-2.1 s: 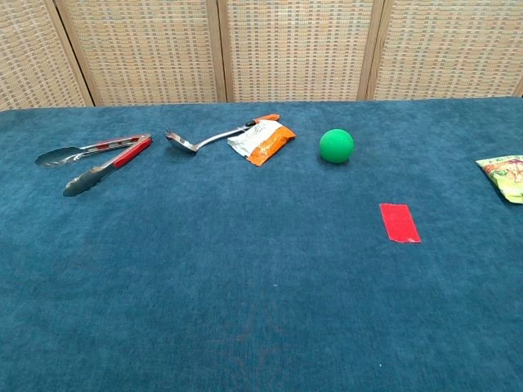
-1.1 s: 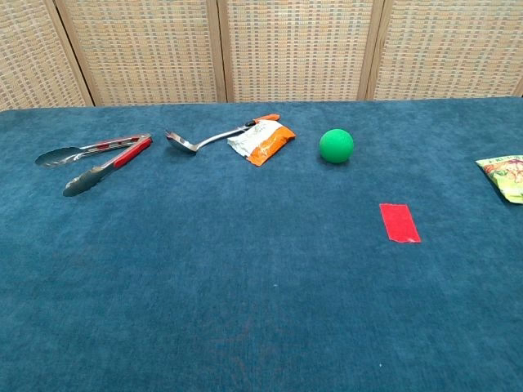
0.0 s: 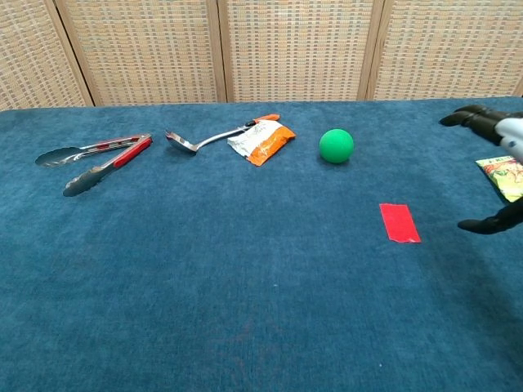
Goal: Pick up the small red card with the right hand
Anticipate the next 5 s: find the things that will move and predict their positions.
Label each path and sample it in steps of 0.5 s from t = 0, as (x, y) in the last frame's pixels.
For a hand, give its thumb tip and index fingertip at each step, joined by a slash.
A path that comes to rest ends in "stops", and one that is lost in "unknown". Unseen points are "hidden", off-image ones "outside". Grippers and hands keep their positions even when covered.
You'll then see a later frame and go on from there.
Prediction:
right robot hand: (459, 225)/(440, 122) (423, 242)/(405, 154) (415, 245)/(399, 164) (412, 244)/(397, 168) (411, 243)/(399, 169) (413, 232)/(406, 162) (413, 221)/(405, 149) (421, 220)/(413, 145) (428, 238)/(420, 160) (418, 245)/(411, 168) (414, 245)/(406, 171)

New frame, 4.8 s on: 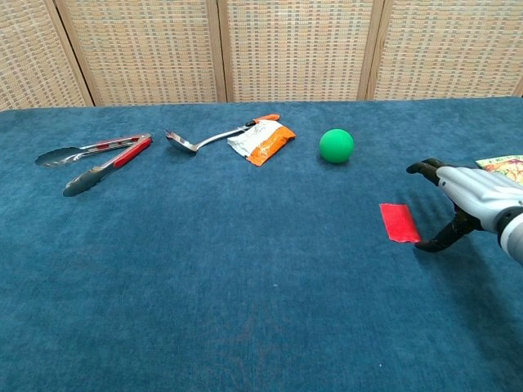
small red card: (400, 223) (400, 223) (398, 220) (397, 219) (397, 218) (397, 218) (397, 218) (396, 217) (396, 214) (391, 200) (420, 164)
right robot hand: (416, 245)/(408, 171) (410, 244)/(404, 172) (403, 239)/(398, 169) (401, 235)/(405, 199) (401, 230)/(407, 214) (400, 229)/(405, 216) (400, 229)/(406, 218) (402, 225)/(407, 219) (400, 219)/(405, 215) (389, 197)/(394, 192) (423, 153)/(425, 141)

